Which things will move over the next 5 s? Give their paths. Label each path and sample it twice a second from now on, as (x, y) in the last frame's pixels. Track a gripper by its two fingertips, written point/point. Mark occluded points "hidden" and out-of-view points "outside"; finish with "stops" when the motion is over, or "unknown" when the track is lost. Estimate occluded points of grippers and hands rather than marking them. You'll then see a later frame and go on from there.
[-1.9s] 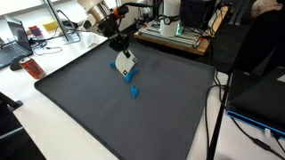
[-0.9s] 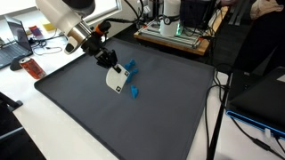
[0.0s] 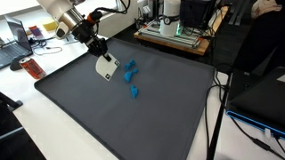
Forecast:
white dough scraper: (107, 66) (109, 56) (112, 49) (116, 47) (120, 45) (126, 46) (127, 48) (128, 50) (131, 54) (132, 59) (129, 65)
gripper: (110, 61)/(110, 60) (112, 51)/(112, 51) (115, 45)/(115, 44) (117, 43)/(118, 43) (124, 41)/(124, 41) (131, 41)/(132, 41) (132, 43)/(133, 43) (132, 47)/(132, 47) (136, 51)/(137, 51) (137, 56)/(138, 56) (135, 63)/(135, 64)

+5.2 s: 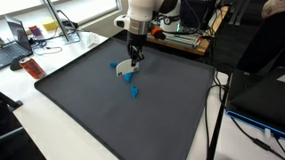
white dough scraper: (127, 68) (125, 70) (125, 71) (124, 73) (123, 73) (118, 74) (109, 72) (104, 68) (109, 65) (120, 64) (124, 63)
gripper: (133, 65)/(133, 66) (130, 68)/(131, 69) (130, 70)/(130, 70) (129, 71)/(130, 71) (129, 71)/(129, 71) (124, 72)/(124, 72) (114, 71)/(114, 71) (109, 68)/(109, 68) (114, 61)/(114, 62) (126, 59)/(127, 59) (128, 57)/(129, 57)

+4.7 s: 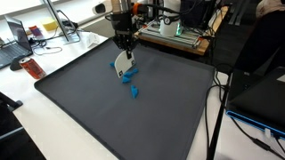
white dough scraper: (124, 64) (124, 63) (124, 69) (123, 74) (120, 76) (116, 71) (111, 62) (109, 59) (108, 56) (108, 53) (113, 47)
gripper: (128, 58)/(129, 58) (127, 57)/(128, 58) (128, 63)/(128, 63) (125, 68)/(125, 68) (122, 70)/(123, 70) (118, 66)/(119, 66) (115, 56)/(116, 56) (114, 54)/(114, 54) (112, 52)/(113, 52) (113, 49)/(113, 50) (119, 45)/(119, 45)

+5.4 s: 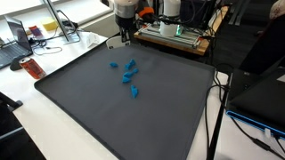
white dough scraper: (118, 43) (117, 43) (115, 50) (113, 58) (110, 65) (104, 70) (105, 69) (112, 67) (120, 61) (126, 56) (123, 51)
gripper: (123, 41)/(123, 41) (122, 42)/(122, 43) (121, 47)/(121, 48) (120, 55)/(120, 55) (116, 64)/(116, 65) (110, 68)/(110, 69) (110, 65)/(110, 66) (118, 62)/(118, 63) (126, 55)/(127, 55) (129, 50)/(129, 50) (125, 45)/(126, 45)

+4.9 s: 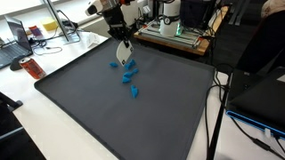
white dough scraper: (124, 52) (121, 46) (122, 43) (123, 43) (123, 46) (123, 51) (123, 56) (125, 59) (126, 61) stops
gripper: (126, 46)/(127, 46) (124, 40)/(124, 40) (125, 36)/(126, 36) (125, 37)/(126, 37) (126, 40)/(126, 40) (126, 46)/(126, 46) (125, 51)/(126, 51) (126, 55)/(127, 55) (127, 56)/(128, 56) (128, 57)/(128, 57) (128, 59)/(128, 59)

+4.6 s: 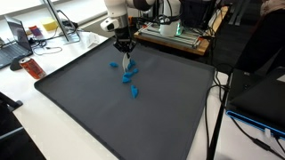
white dough scraper: (126, 62) (126, 63) (125, 63) (125, 62) (123, 56) (122, 50) (118, 45) (115, 44) (113, 43) (111, 42) (113, 44)
gripper: (128, 57)/(128, 57) (128, 59)/(128, 59) (127, 58)/(127, 58) (126, 57)/(126, 57) (123, 53)/(124, 53) (123, 46)/(123, 46) (119, 41)/(119, 41) (118, 39)/(118, 39) (113, 36)/(114, 37) (115, 37)/(115, 37) (118, 41)/(118, 41)

